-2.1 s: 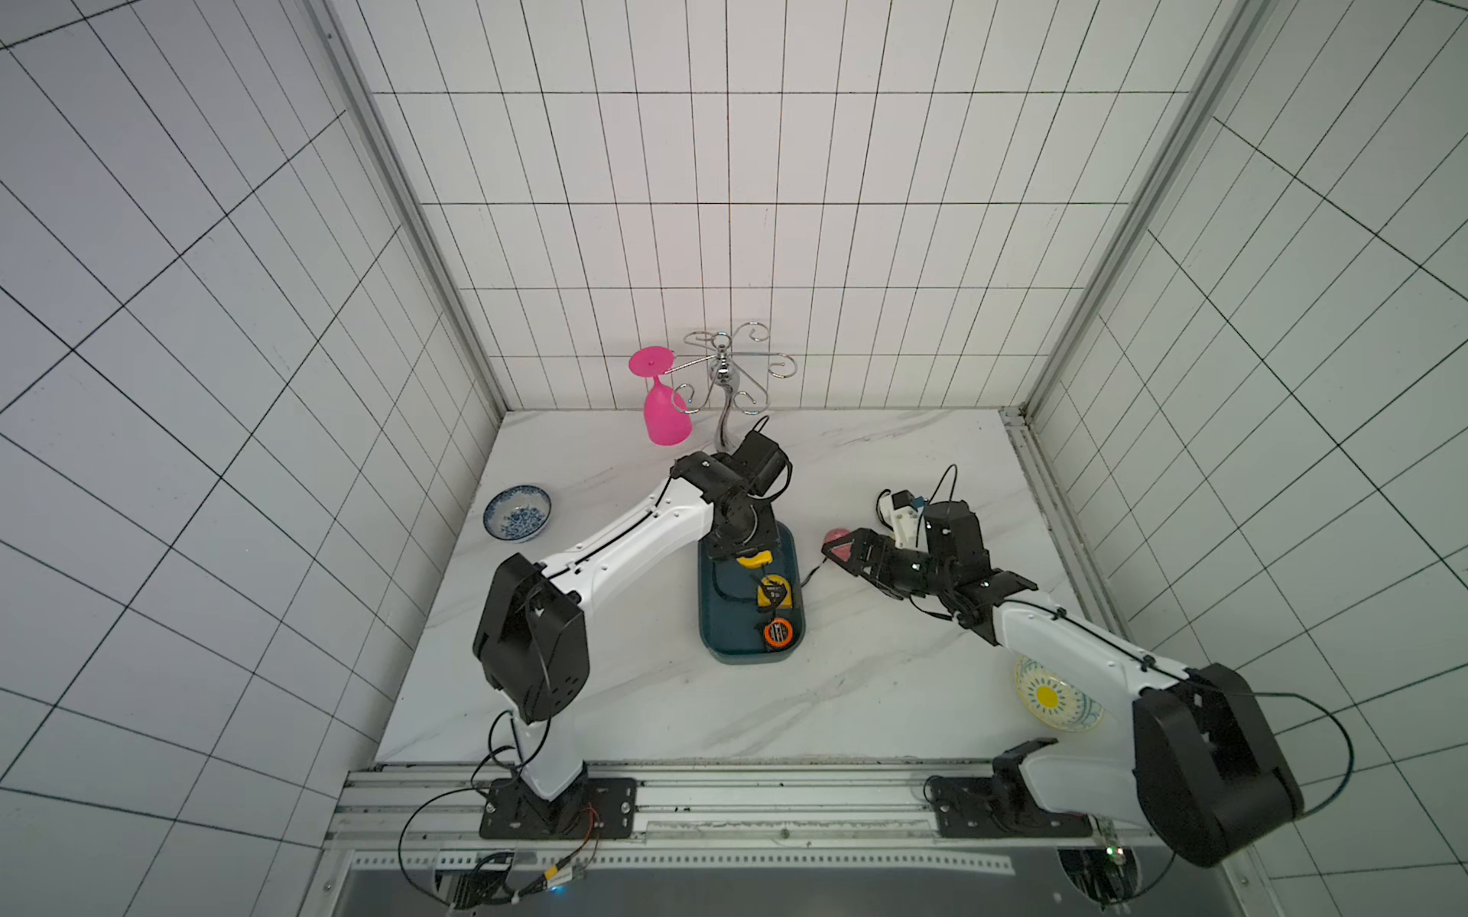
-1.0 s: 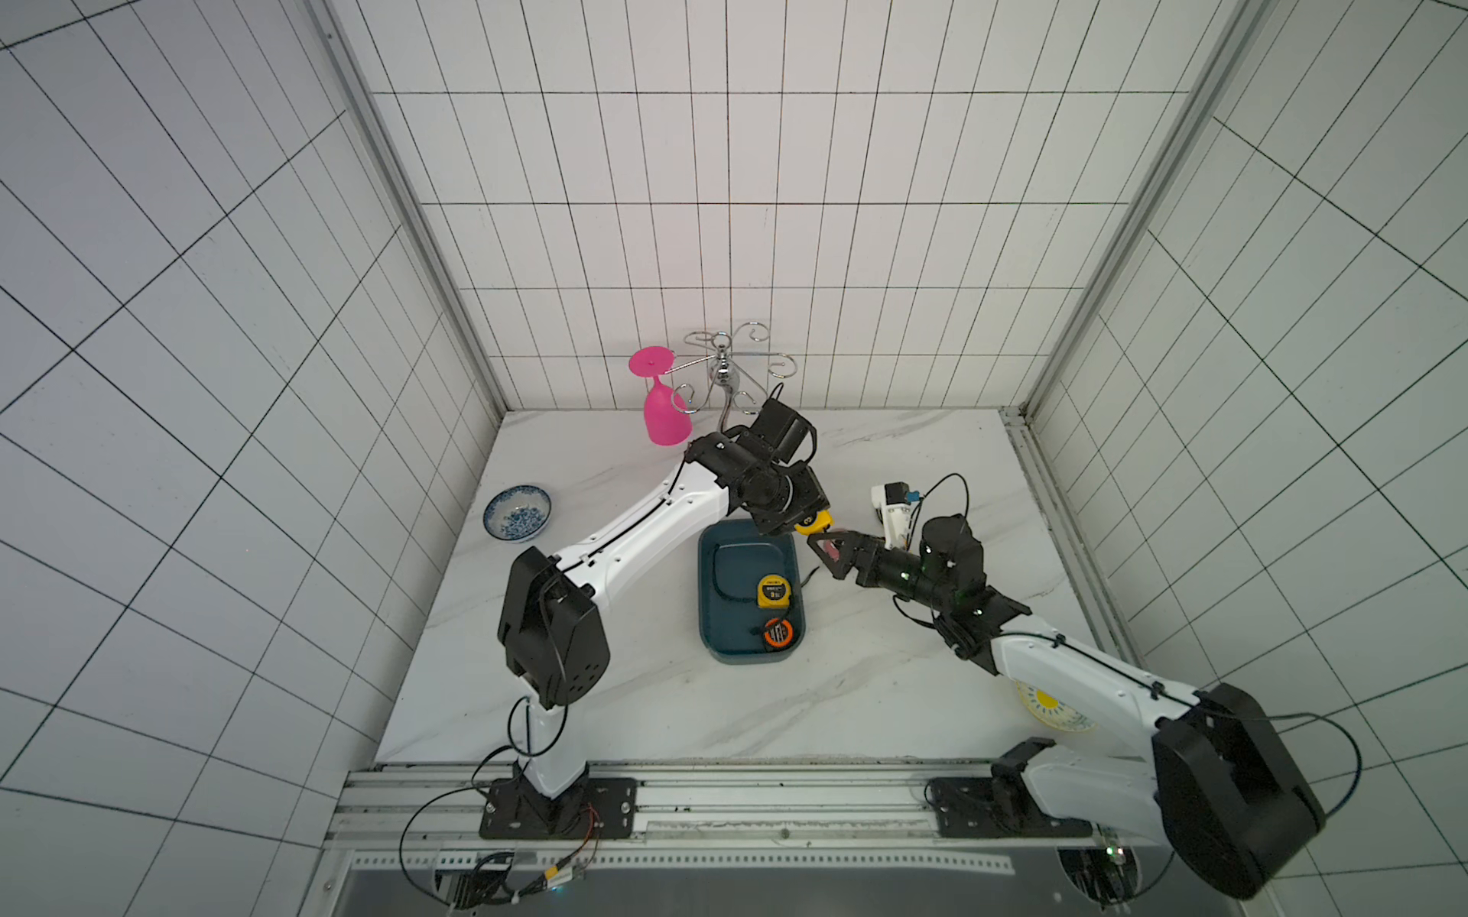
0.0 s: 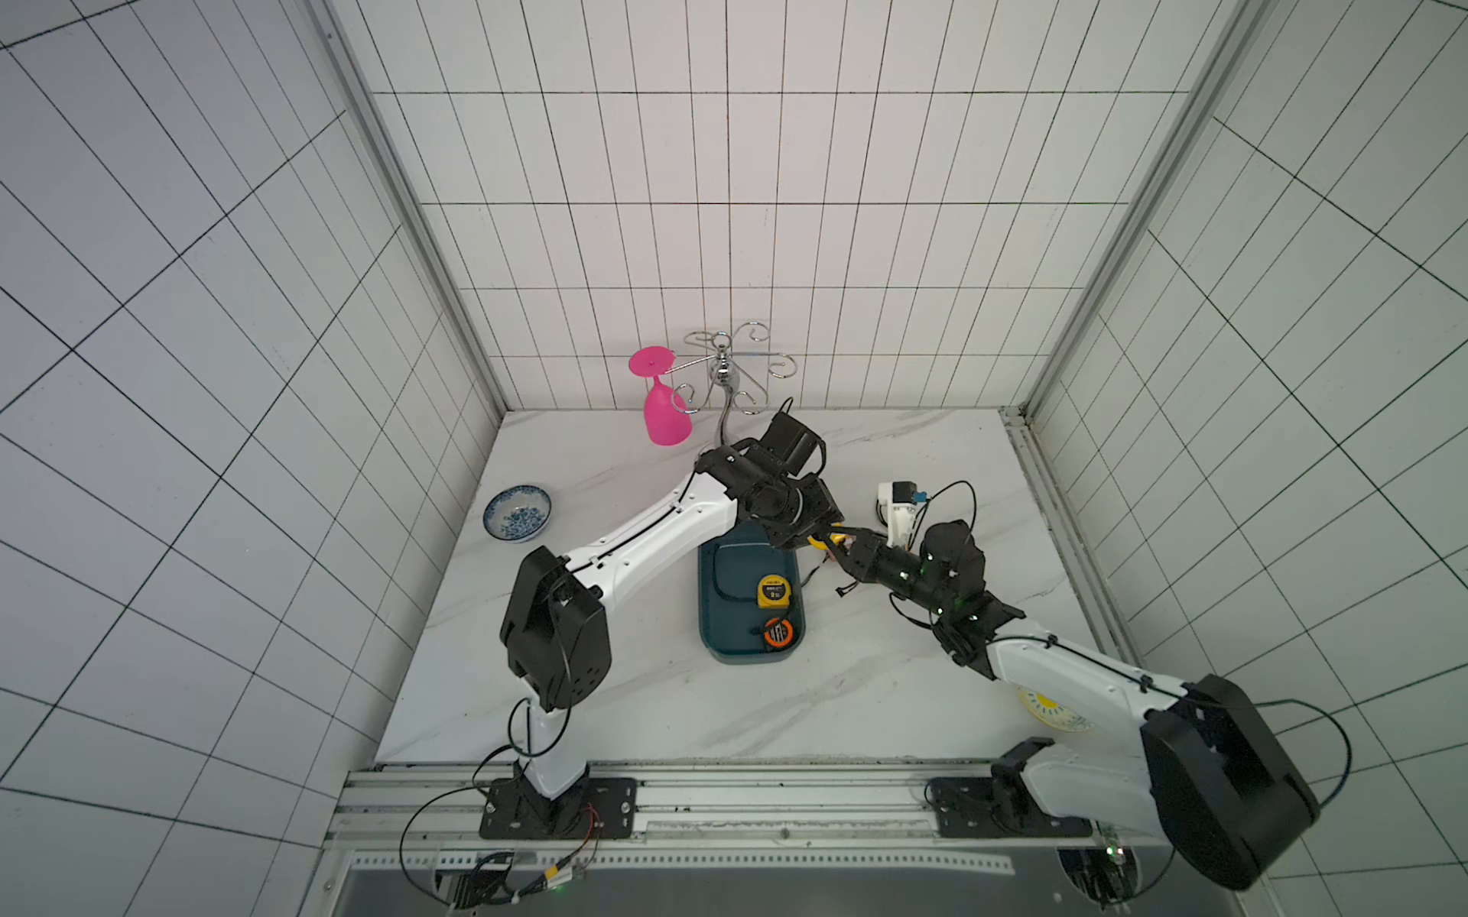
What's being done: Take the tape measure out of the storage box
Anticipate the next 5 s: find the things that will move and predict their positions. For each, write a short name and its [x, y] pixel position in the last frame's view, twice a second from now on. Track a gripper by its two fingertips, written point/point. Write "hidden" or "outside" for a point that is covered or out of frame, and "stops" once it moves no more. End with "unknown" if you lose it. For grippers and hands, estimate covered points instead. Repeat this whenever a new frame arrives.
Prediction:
yellow tape measure: [826, 539] [892, 557] [930, 578] [933, 589] [936, 600] stops
robot's left gripper: [814, 538]/[842, 519] [774, 539]/[822, 507] [753, 549]/[801, 519] [750, 550]/[798, 520] [746, 551]/[794, 521] [738, 556]/[788, 529] [726, 583]/[781, 575] [736, 586]/[789, 590] [738, 588]/[791, 598] [730, 579]/[783, 589] [744, 575]/[789, 585]
robot's right gripper: [821, 530]/[828, 532] [888, 553]/[895, 559] [929, 582]/[936, 592] [935, 591]/[941, 603] [930, 592]/[942, 615] [932, 601]/[956, 638] [940, 582]/[974, 622] [940, 565]/[976, 605] [937, 561]/[972, 599] stops

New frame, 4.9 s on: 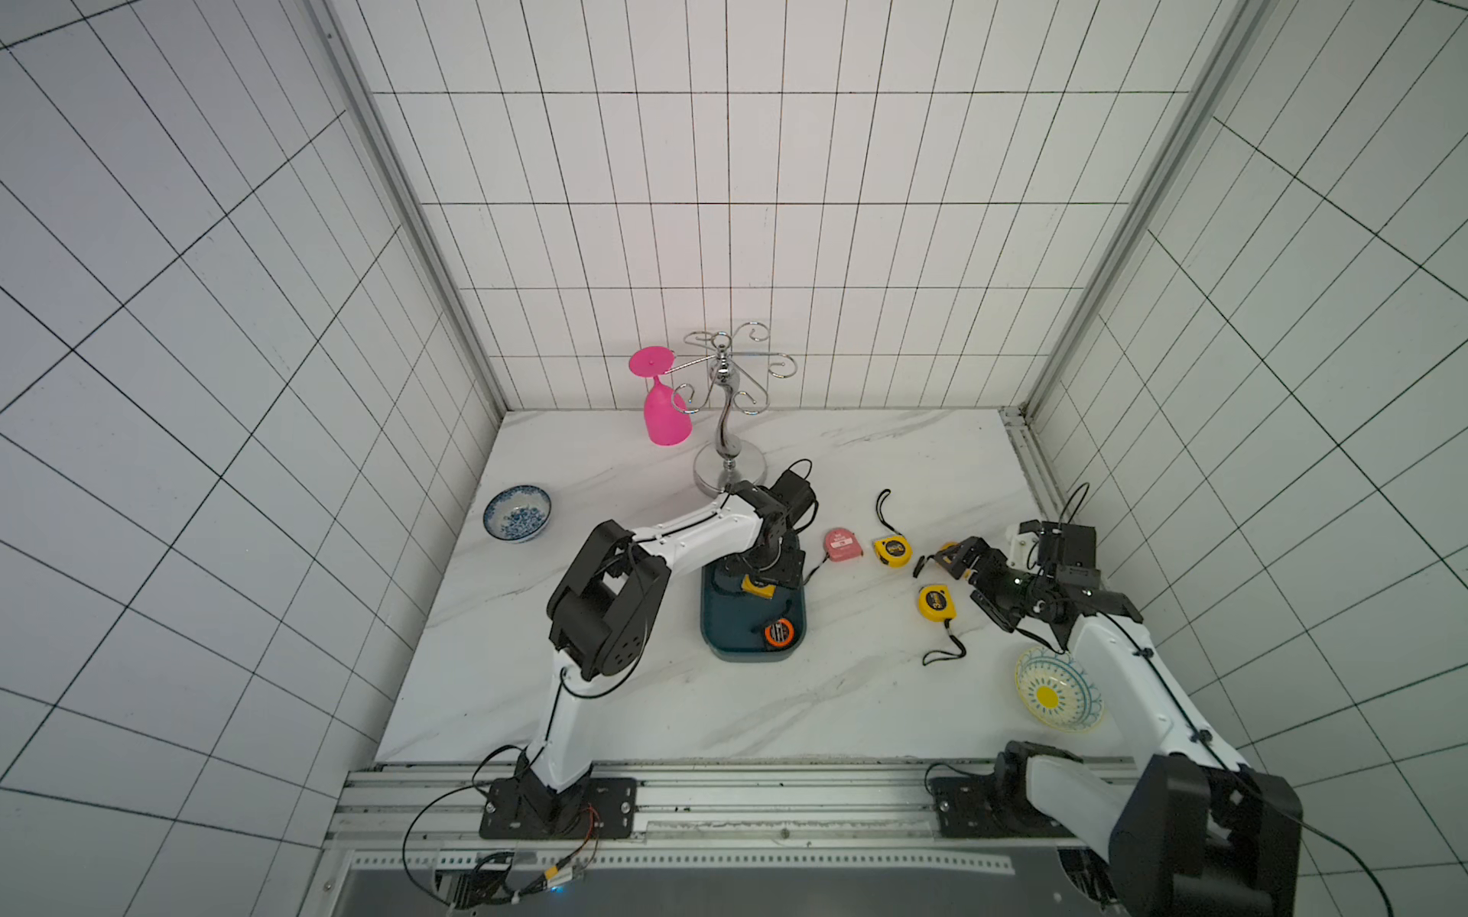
yellow tape measure: [759, 585] [762, 587] [747, 554] [768, 525] [791, 507] [807, 516] [812, 520] [815, 519] [851, 521] [876, 548] [879, 578]
robot's left gripper: [743, 573]/[789, 583] [751, 581]/[780, 589] [731, 555]/[763, 552] [755, 527]/[784, 512] [782, 514]/[809, 494] [796, 524]/[823, 502] [804, 530]/[830, 507] [807, 528]/[833, 504] [810, 526]/[846, 491] [784, 523]/[825, 482] [777, 526]/[818, 485]
robot's right gripper: [935, 556]/[970, 594] [935, 554]/[969, 592] [898, 549]/[931, 578] [840, 541]/[872, 557] [806, 541]/[835, 548] [801, 531]/[829, 533] [804, 523]/[824, 523] [808, 519]/[816, 518] [839, 519]/[847, 519] [872, 554]/[879, 560] [873, 575]/[879, 584]

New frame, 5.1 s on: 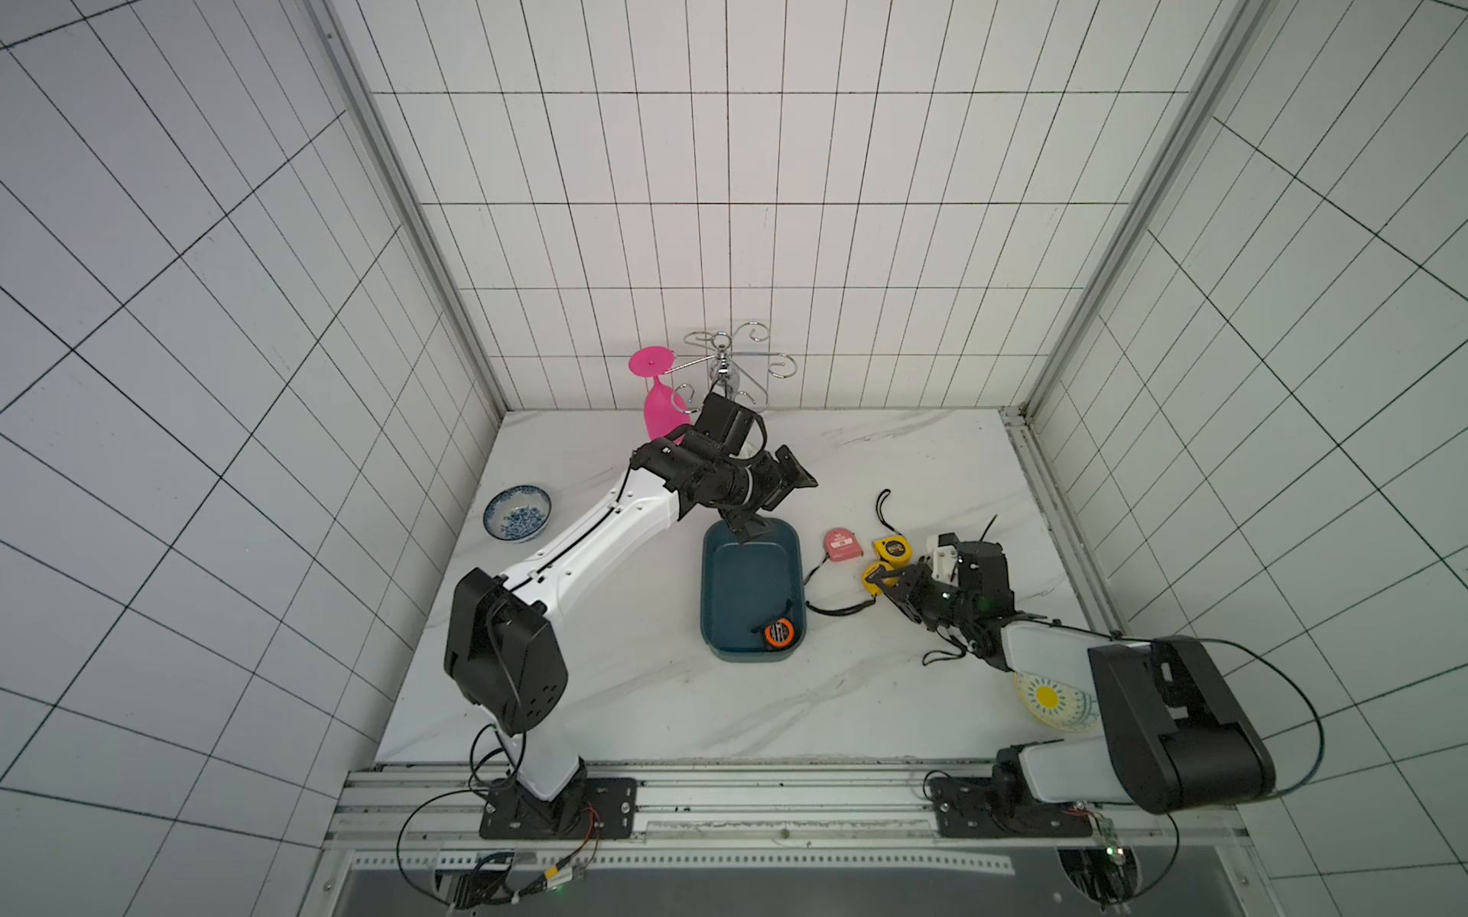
robot's left gripper: [775, 524]/[815, 483] [774, 524]/[815, 483] [766, 528]/[809, 489] [723, 567]/[776, 547] [714, 597]/[770, 602] [733, 618]/[786, 638] [744, 622]/[794, 645] [734, 615]/[785, 639] [735, 609]/[785, 634] [739, 612]/[782, 638] [750, 611]/[778, 628]
robot's right gripper: [875, 577]/[881, 585] [877, 585]/[884, 594] [877, 586]/[893, 607] [882, 580]/[909, 611] [883, 565]/[916, 599] stops

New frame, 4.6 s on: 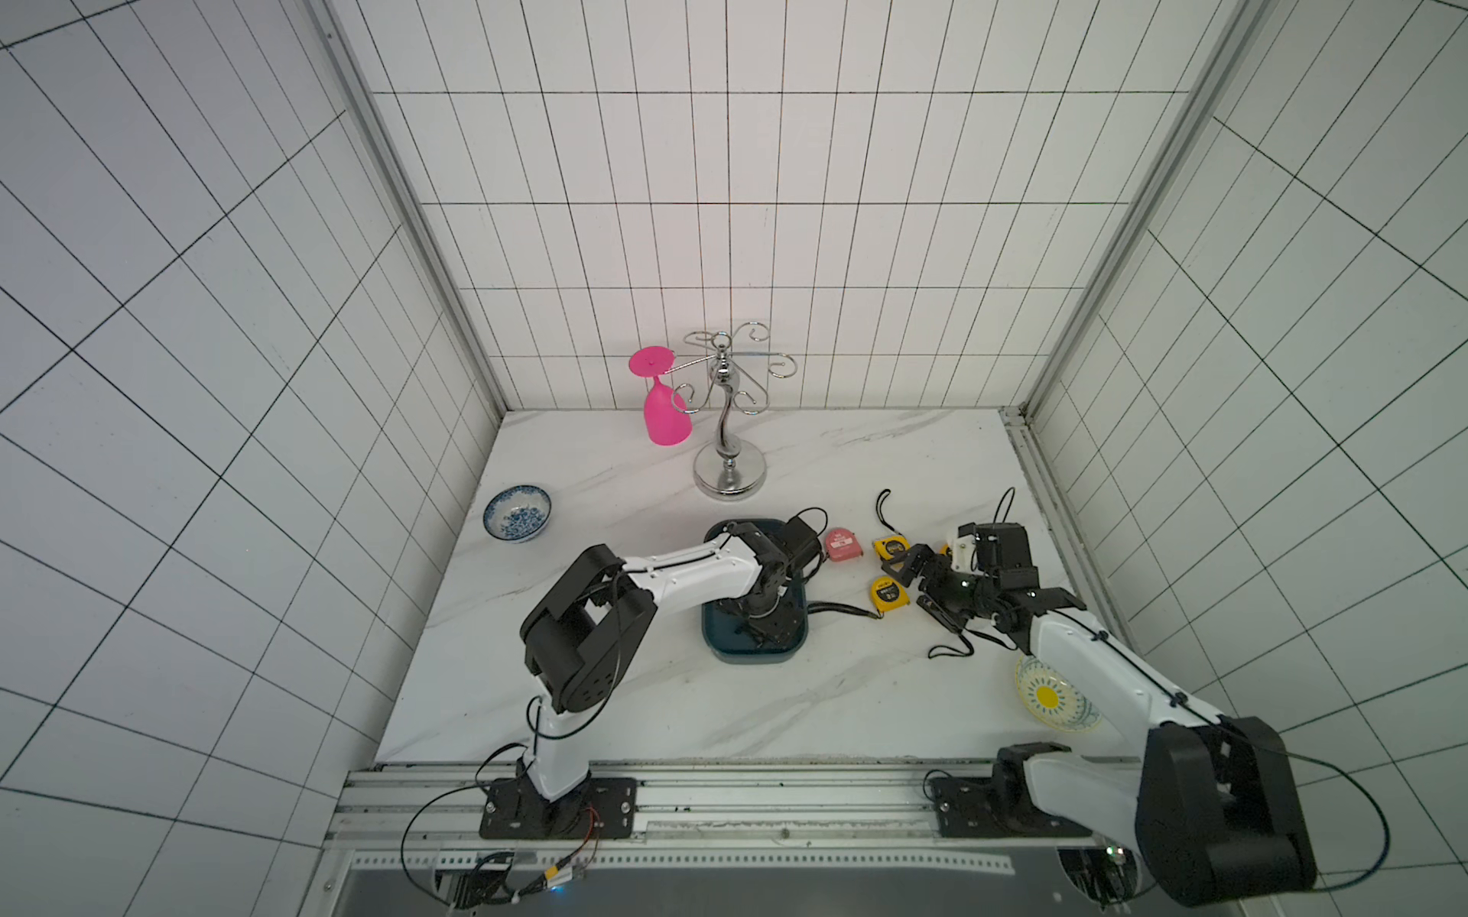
orange and black tape measure: [766, 626] [759, 623] [744, 595] [751, 549] [784, 532] [807, 536] [827, 540] [844, 543] [859, 581] [856, 630] [863, 645]
robot's left gripper: [741, 612]/[782, 637] [750, 610]/[778, 627] [724, 595]/[755, 603] [738, 537]/[770, 523] [779, 536]/[804, 514] [801, 540]/[826, 516] [811, 541]/[836, 516] [796, 544]/[837, 503] [761, 537]/[801, 496] [754, 546]/[795, 507] [739, 548]/[782, 511]
robot's right gripper: [884, 566]/[918, 600] [884, 563]/[917, 597] [882, 558]/[914, 591] [847, 554]/[879, 576] [822, 540]/[852, 547] [808, 539]/[836, 542] [810, 535]/[822, 535] [834, 542]/[844, 544] [850, 590]/[859, 595] [846, 641]/[859, 649] [848, 648]/[865, 660]

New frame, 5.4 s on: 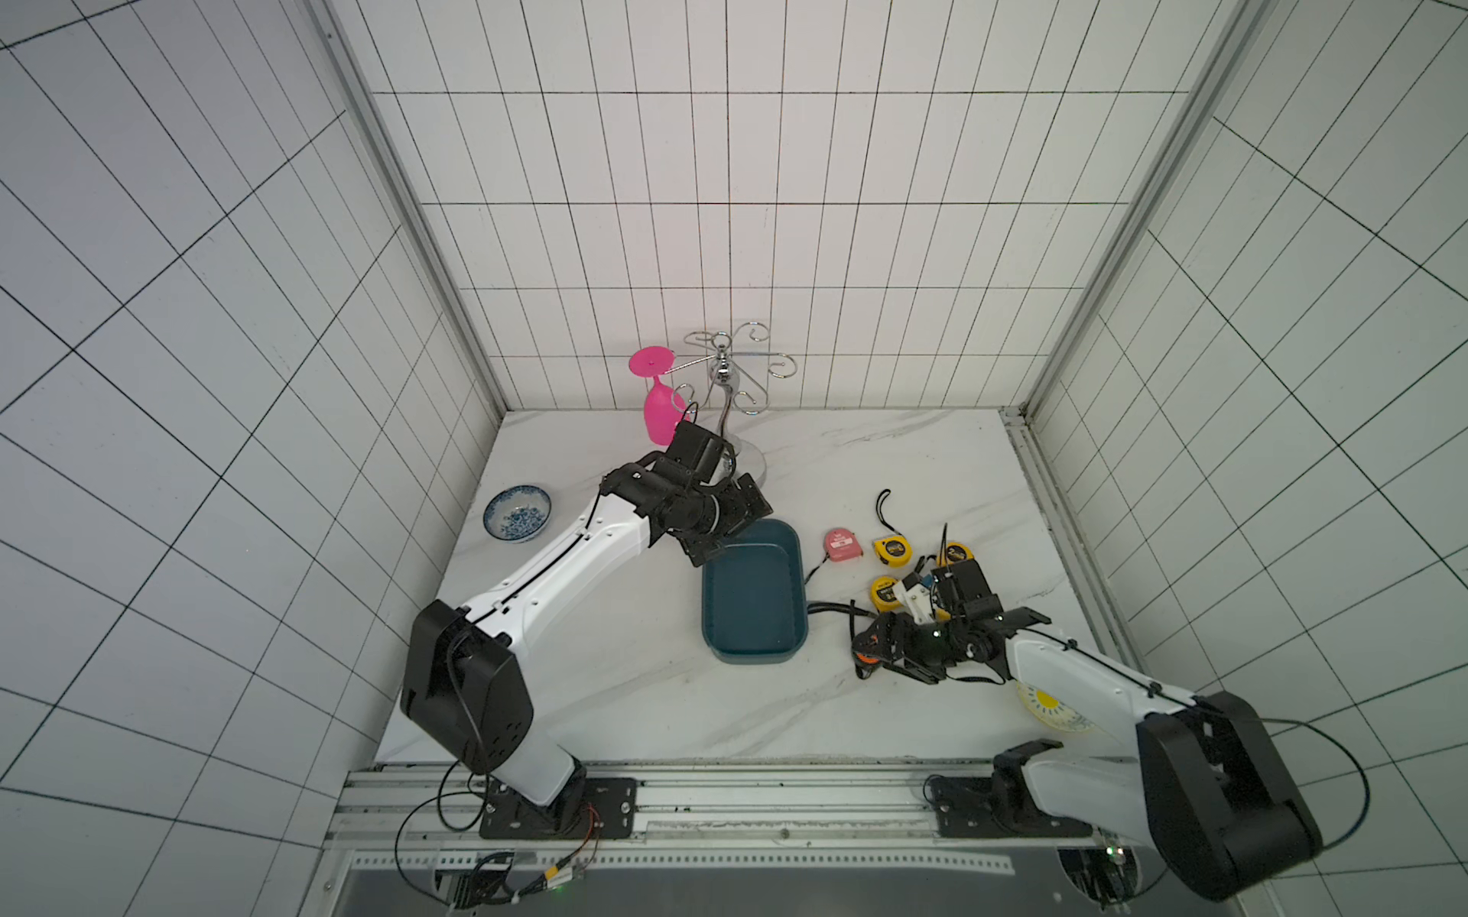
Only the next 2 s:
robot's left gripper: [725, 546]/[769, 510] [661, 531]/[713, 505] [600, 524]/[654, 507] [570, 507]/[625, 497] [564, 514]/[615, 509]
robot's right gripper: [854, 646]/[883, 664] [871, 619]/[918, 638] [904, 545]/[955, 561] [966, 522]/[1021, 539] [970, 531]/[1026, 546]

